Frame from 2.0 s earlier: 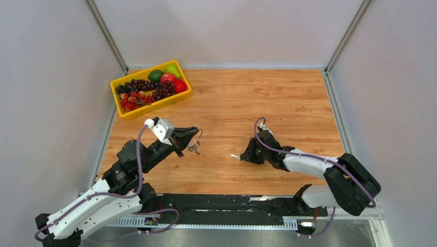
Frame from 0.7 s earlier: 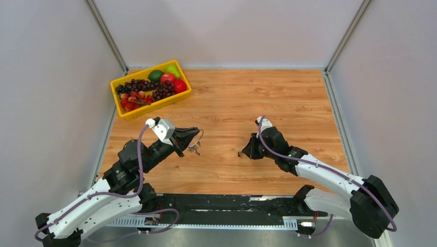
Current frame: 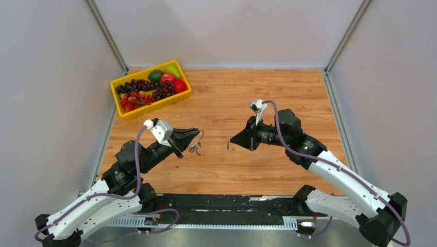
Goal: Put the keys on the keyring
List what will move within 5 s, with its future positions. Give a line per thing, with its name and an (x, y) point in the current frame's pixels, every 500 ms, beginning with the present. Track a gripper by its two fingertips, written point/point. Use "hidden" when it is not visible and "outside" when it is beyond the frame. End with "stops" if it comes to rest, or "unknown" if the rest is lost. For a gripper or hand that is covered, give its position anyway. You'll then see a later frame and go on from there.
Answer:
black-headed key: (228, 145) (217, 143) (209, 140) (201, 139) (200, 136) (198, 136) (195, 136) stops
robot's right gripper: (230, 140)/(230, 140) (219, 139)/(219, 139) (208, 134)/(208, 134) (202, 132)/(202, 132) (199, 130)/(199, 130) (198, 131)/(198, 131) (195, 131)/(195, 131) stops

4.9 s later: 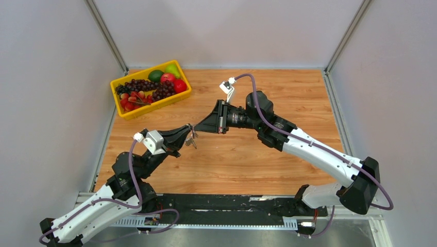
large metal keyring with silver keys: (192, 137) (191, 137) (191, 137) (191, 137) (190, 137) (191, 137) (191, 137) (190, 137) (189, 136) (185, 135) (170, 137)
black-headed key: (194, 134) (194, 134) (193, 134) (192, 134) (191, 134) (192, 134) (192, 134) (198, 137) (206, 144) (207, 144) hidden
robot's left gripper: (192, 125)/(192, 125) (192, 125)/(192, 125) (191, 125)/(191, 125) (190, 125)/(190, 125) (191, 125)/(191, 125) (191, 125)/(191, 125) (191, 125)/(191, 125) (189, 124)/(189, 124) (189, 124)/(189, 124) (186, 122)/(186, 122) (170, 122)/(170, 122)
robot's right gripper: (194, 128)/(194, 128) (194, 129)/(194, 129) (193, 129)/(193, 129) (193, 128)/(193, 128) (192, 129)/(192, 129) (191, 129)/(191, 129) (192, 129)/(192, 129) (202, 131)/(202, 131) (230, 145)/(230, 145) (227, 152)/(234, 150) (206, 147)/(215, 143)

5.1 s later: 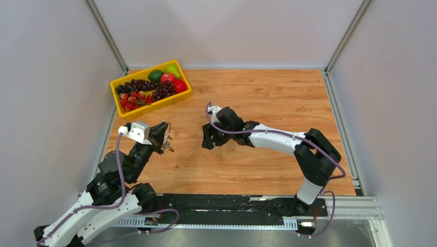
large metal keyring with silver keys: (167, 138) (160, 141) (161, 142) (163, 143) (164, 143) (164, 143) (165, 143) (170, 143) (185, 141) (194, 139) (194, 138)
black-headed key: hidden (208, 145) hidden hidden (208, 144) (207, 144) (207, 144) (204, 138) (210, 135) (210, 135) (201, 136)
robot's left gripper: (167, 122)/(167, 122) (158, 126)/(158, 126) (160, 128)/(160, 128) (162, 129)/(162, 129) (162, 129)/(162, 129) (162, 129)/(162, 129) (163, 130)/(163, 130) (170, 130)/(170, 130) (188, 130)/(188, 130) (192, 127)/(192, 127) (192, 126)/(192, 126)
robot's right gripper: (203, 146)/(212, 141) (199, 147)/(204, 135) (202, 148)/(200, 135) (202, 149)/(200, 140) (203, 145)/(202, 140) (202, 145)/(202, 144) (202, 144)/(202, 144) (202, 135)/(202, 135) (213, 124)/(213, 124) (213, 127)/(213, 127) (198, 131)/(198, 131)

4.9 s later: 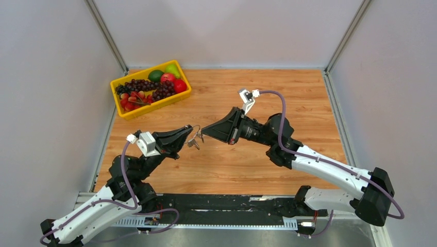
large metal keyring with silver keys: (195, 138) (192, 139) (191, 139) (191, 140) (190, 139) (188, 138) (187, 138) (188, 140) stops
black-headed key: (202, 136) (194, 135) (190, 134) (188, 134) (187, 134) (184, 134) stops
robot's right gripper: (201, 130)/(201, 130) (192, 131)/(192, 131) (189, 128)/(189, 128) (188, 126)/(188, 126) (187, 126)/(187, 126) (183, 128)/(183, 128) (182, 127)/(182, 127) (182, 125)/(182, 125) stops

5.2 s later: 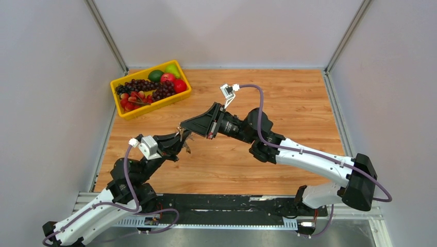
large metal keyring with silver keys: (185, 139) (184, 135) (187, 132) (190, 129) (203, 129) (217, 133) (226, 137) (229, 139) (233, 137) stops
black-headed key: (183, 134) (185, 137) (188, 138) (190, 138) (201, 139) (213, 144) (221, 147) stops
robot's left gripper: (190, 129)/(190, 129) (189, 126)/(189, 126) (190, 124)/(190, 124) (192, 117)/(192, 117) (206, 117)/(206, 117) (223, 125)/(223, 125) (231, 127)/(232, 127) (234, 121)/(241, 124) (225, 101)/(243, 109) (205, 95)/(225, 103) (185, 104)/(206, 112)
robot's right gripper: (181, 123)/(181, 123) (184, 128)/(185, 127) (210, 133)/(212, 128) (224, 133)/(233, 128) (236, 143)/(247, 139) (240, 148)/(252, 144) (242, 148)/(255, 143) (244, 149)/(259, 144) (244, 149)/(262, 144) (244, 146)/(263, 142) (233, 133)/(254, 130)

